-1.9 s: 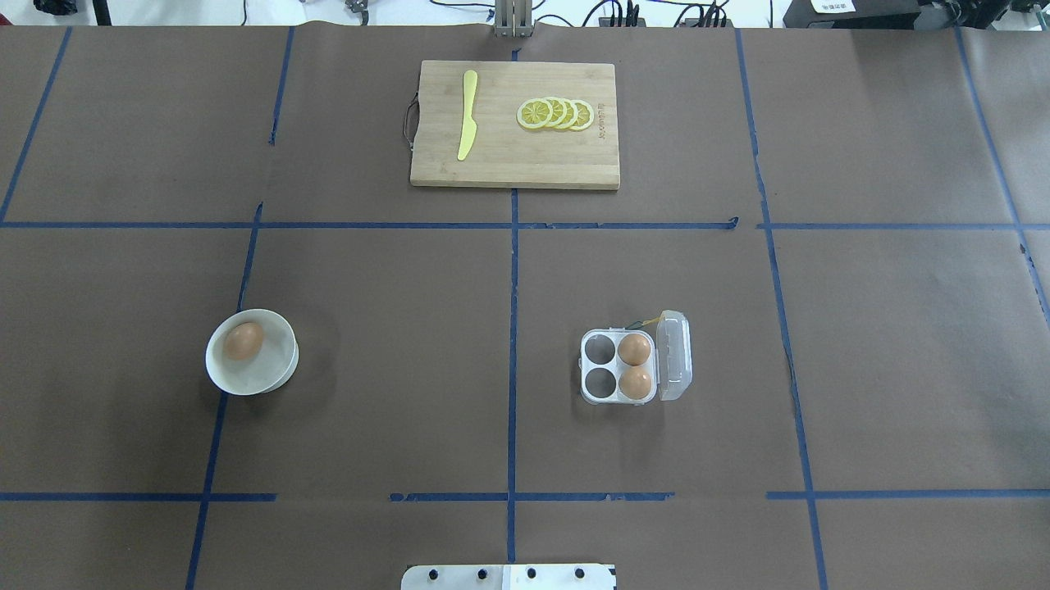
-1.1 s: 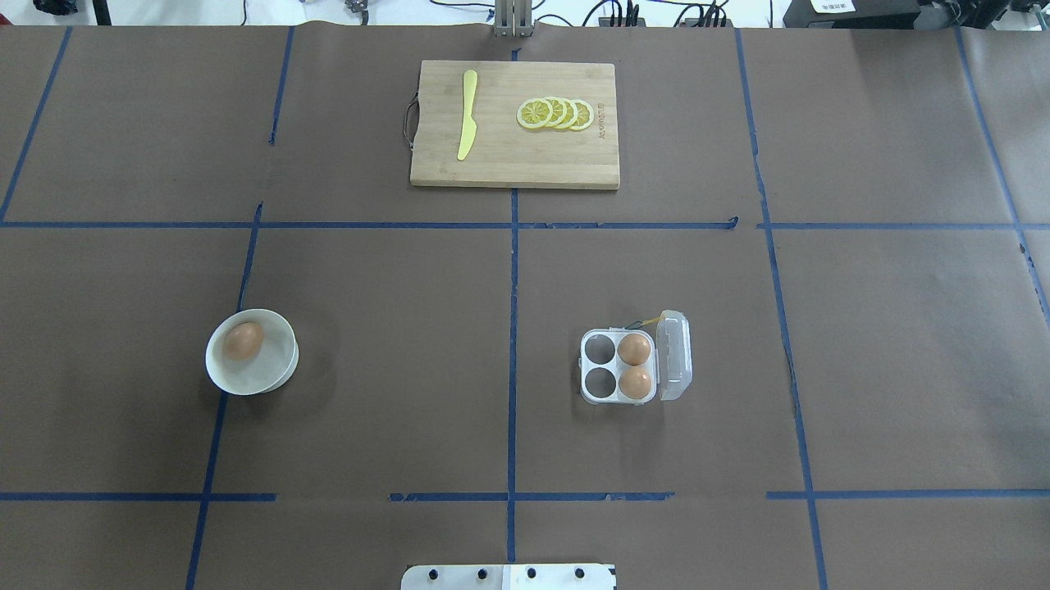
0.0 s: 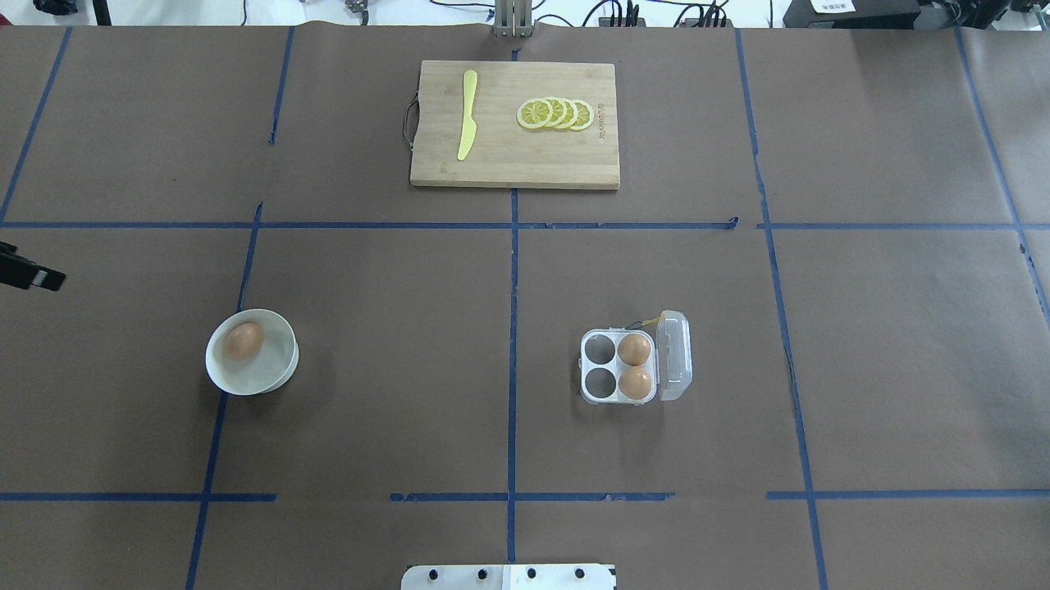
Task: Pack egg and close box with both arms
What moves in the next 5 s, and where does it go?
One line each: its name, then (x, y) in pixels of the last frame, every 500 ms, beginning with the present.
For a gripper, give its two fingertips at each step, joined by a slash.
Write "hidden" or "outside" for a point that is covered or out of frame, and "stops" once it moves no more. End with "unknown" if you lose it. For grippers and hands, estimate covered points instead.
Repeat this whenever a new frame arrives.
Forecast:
brown egg: (243, 341) (243, 341) (243, 341) (244, 339) (246, 337) (248, 334) (253, 334) (259, 331) (262, 331) stops
robot's left gripper: (15, 256)/(60, 284) (148, 326)/(198, 359) (183, 349)/(233, 380) (217, 336)/(263, 363) (222, 336)/(265, 362) (236, 336)/(276, 361) (237, 336)/(275, 360) (232, 332)/(270, 357) (234, 333)/(271, 358) (238, 335)/(270, 357) (245, 334)/(270, 351)

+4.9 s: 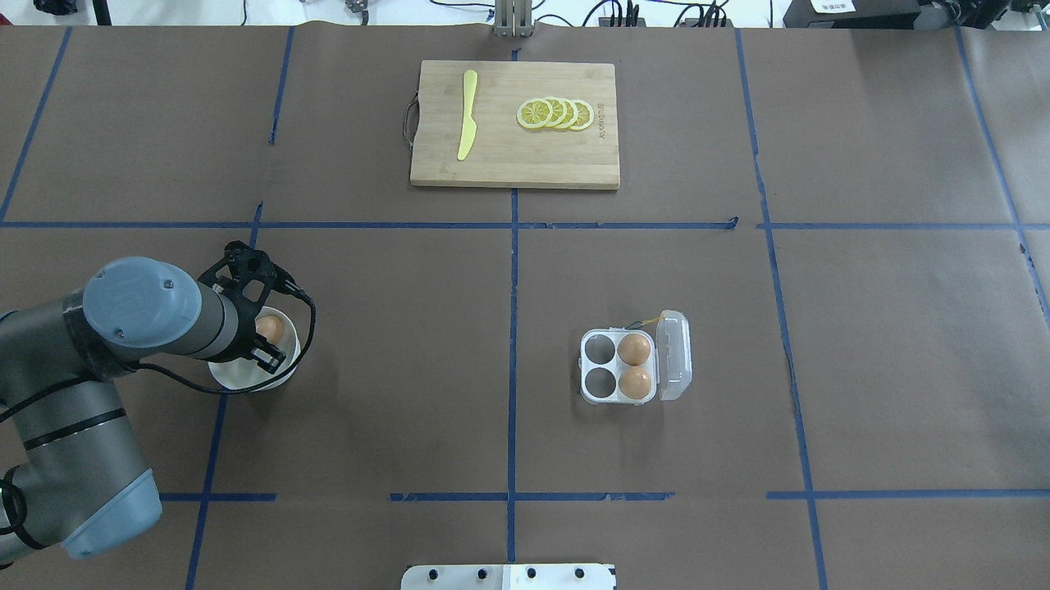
brown egg: (269, 329) (265, 326) (257, 319) (281, 307) (389, 286) (503, 296) hidden hidden hidden (602, 383) (602, 383)
robot's left gripper: (244, 335)/(269, 352) (245, 332)/(269, 348) (234, 328)/(259, 345) (239, 308)/(266, 325) (346, 289)/(373, 304) (481, 312)/(510, 322) (550, 348)/(581, 355) (579, 364)/(610, 369) (583, 369)/(614, 374) (574, 375)/(626, 384) (569, 371)/(628, 382)

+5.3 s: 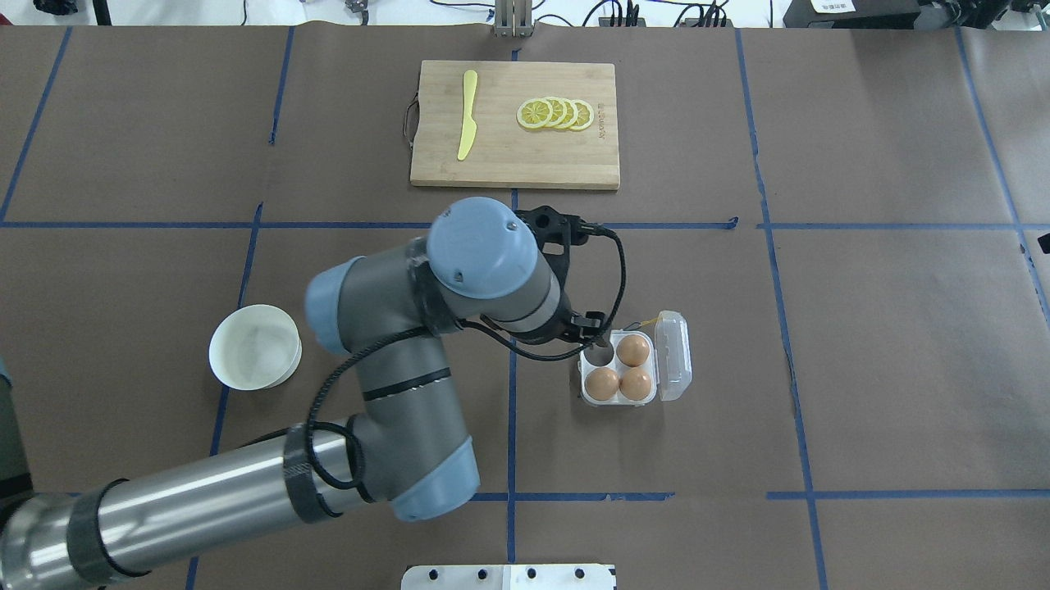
robot's left gripper: (526, 331)/(584, 341) (338, 238)/(392, 263) (134, 175)/(187, 214) (92, 157)/(143, 202) outside/(17, 172) outside outside outside outside outside outside
robot's right gripper: (1031, 249)/outside (847, 256)/(899, 265) (612, 353)/(667, 367) (570, 329)/(633, 350) (709, 235)/(770, 252) (955, 174)/(1009, 177) outside outside outside outside outside

